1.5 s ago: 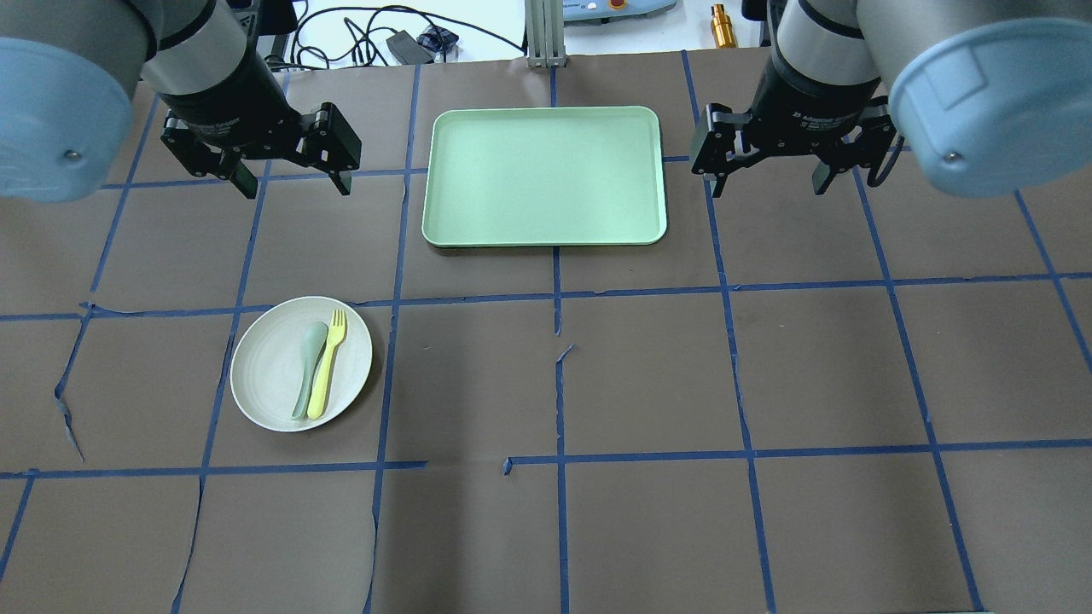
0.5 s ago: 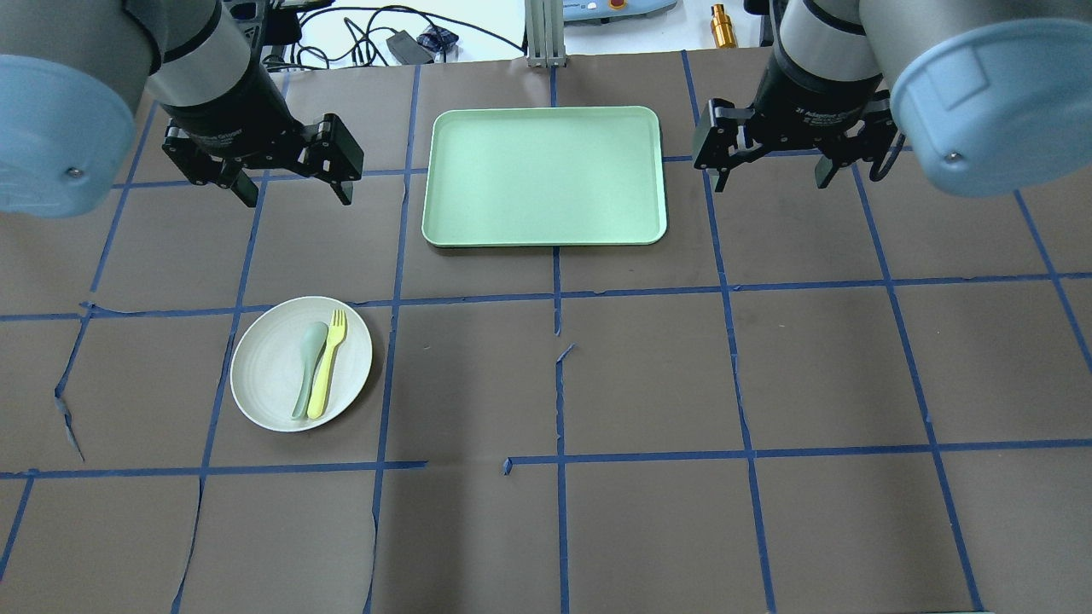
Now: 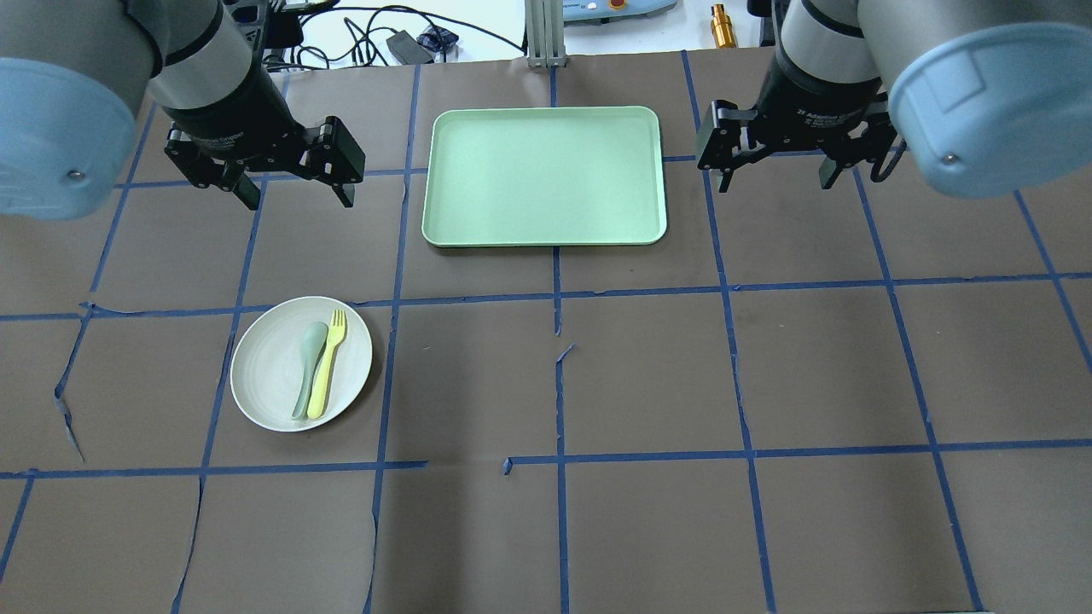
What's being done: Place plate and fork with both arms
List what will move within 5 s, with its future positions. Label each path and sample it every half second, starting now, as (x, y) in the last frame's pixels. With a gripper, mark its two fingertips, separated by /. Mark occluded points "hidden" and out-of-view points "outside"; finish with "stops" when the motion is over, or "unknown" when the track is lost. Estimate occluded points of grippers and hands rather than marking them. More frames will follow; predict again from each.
white round plate: (302, 363) (302, 363) (302, 363) (302, 363) (301, 363) (300, 363) (299, 363) (283, 357) (283, 306) (334, 257) (407, 208)
yellow plastic fork: (326, 363) (326, 363) (326, 363) (326, 363) (326, 363) (325, 363) (324, 363) (309, 356) (310, 304) (360, 256) (431, 208)
pale green spoon: (309, 367) (309, 367) (309, 367) (309, 367) (309, 367) (308, 367) (307, 367) (290, 361) (291, 311) (342, 262) (412, 214)
robot's left gripper: (260, 203)/(347, 200) (258, 203)/(345, 200) (256, 212)/(341, 210) (192, 274)/(264, 270) (186, 339)/(247, 331) (211, 370)/(260, 362) (228, 372)/(248, 369) (216, 369)/(220, 368) (214, 323)/(217, 322) (272, 265)/(274, 264) (338, 213)/(341, 212)

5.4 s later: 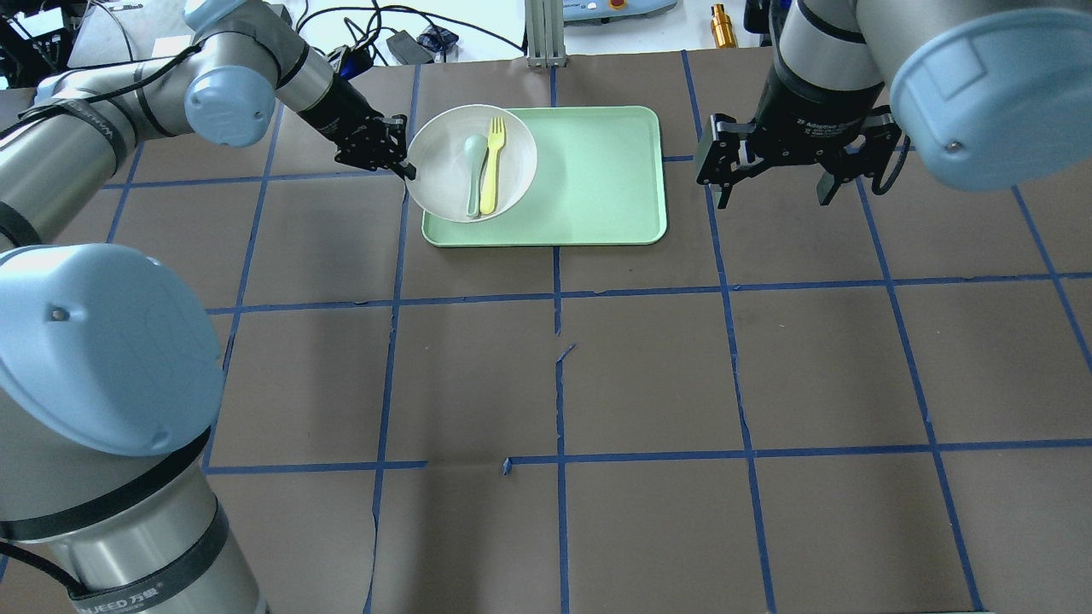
white round plate: (471, 164) (514, 154) (540, 159) (549, 165) stops
yellow plastic fork: (493, 165) (534, 156) (557, 161) (566, 167) stops
pale green spoon: (474, 172) (513, 164) (537, 168) (546, 173) stops
robot's left gripper: (406, 177)/(408, 176) (453, 169)/(454, 168) (478, 172)/(481, 172) (488, 177)/(490, 176) (490, 178)/(494, 177) (460, 169)/(499, 153) (372, 178)/(423, 159) (253, 180)/(323, 170) (239, 185)/(323, 175) (245, 224)/(331, 212) (245, 230)/(332, 217)
robot's right gripper: (727, 200)/(819, 196) (727, 200)/(820, 197) (727, 200)/(819, 197) (726, 200)/(819, 196) (726, 200)/(819, 196) (726, 200)/(819, 196) (726, 200)/(819, 196) (726, 200)/(819, 197) (726, 201)/(818, 197) (722, 197)/(815, 193) (702, 179)/(787, 174)

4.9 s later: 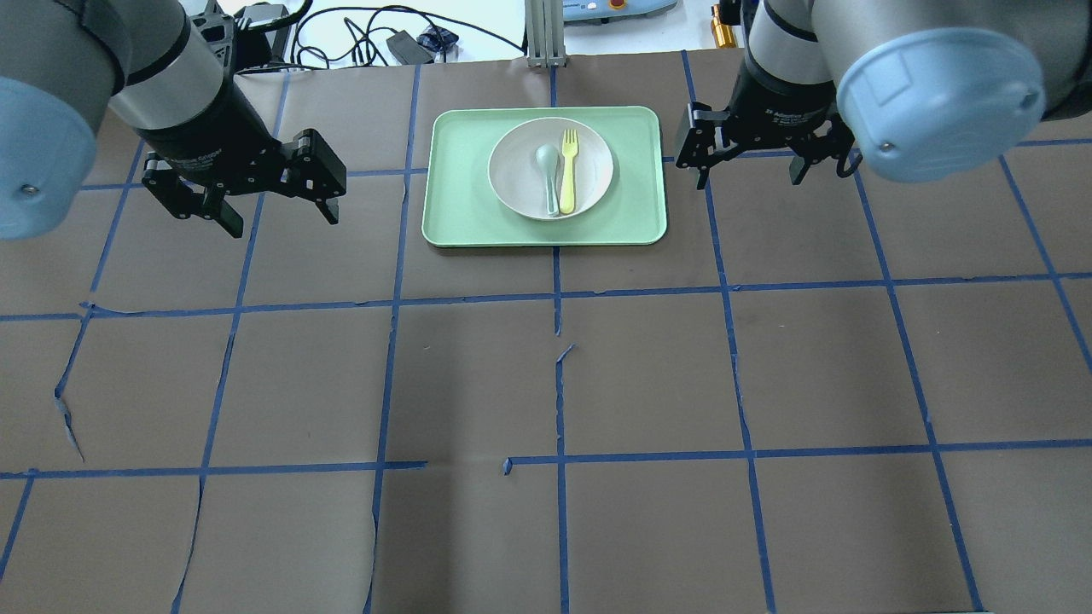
robot's right gripper: (709, 184)/(796, 180) (646, 183)/(718, 176) (590, 169)/(651, 162) (575, 159)/(631, 156) (564, 152)/(615, 156) (550, 161)/(592, 165) (549, 168)/(580, 171) (551, 173)/(582, 176) (555, 174)/(584, 176) stops

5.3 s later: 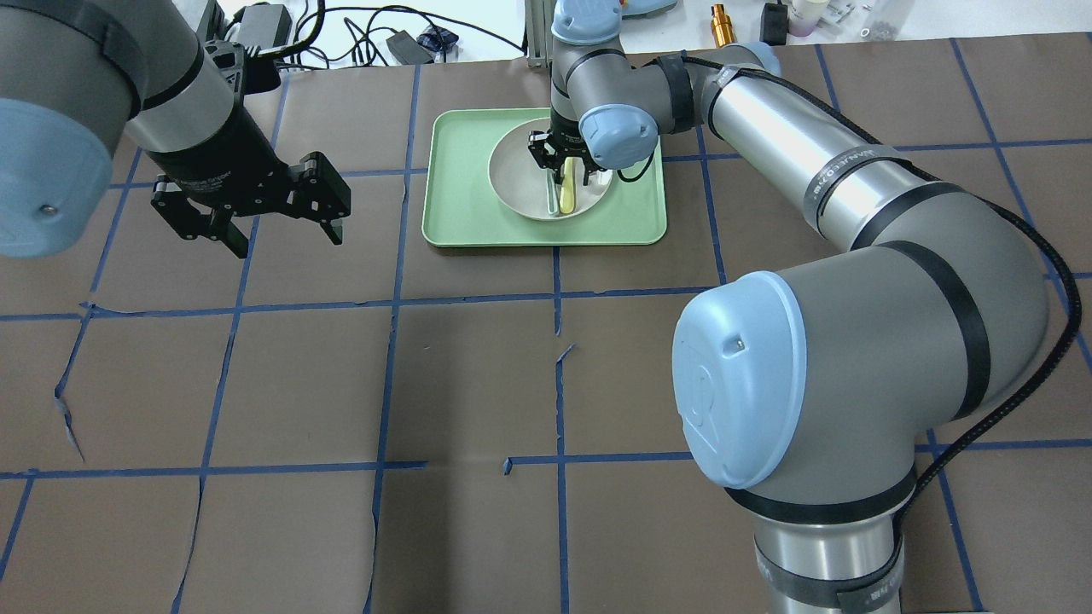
yellow plastic fork: (568, 172) (572, 170) (575, 166) (606, 156) (631, 151) (631, 166) (633, 176) stops
robot's right gripper: (561, 181)/(586, 182) (567, 182)/(581, 183) (569, 174)/(579, 175) (583, 147)/(594, 148) (628, 159)/(639, 159) (625, 176)/(636, 176) (628, 185)/(639, 185) (624, 173)/(659, 172) (677, 153)/(740, 147) (770, 158)/(847, 151) (802, 163)/(894, 155)

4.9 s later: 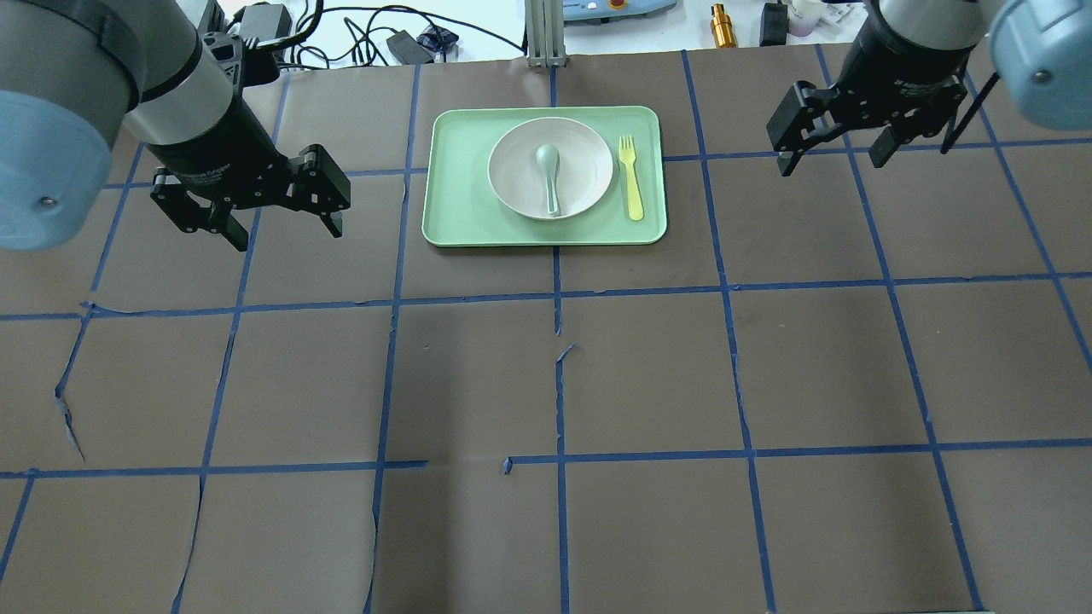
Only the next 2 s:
robot's right gripper: (801, 167)/(891, 159) (797, 159)/(887, 155) (794, 165)/(883, 162) (796, 176)/(888, 175) (776, 183)/(867, 179)

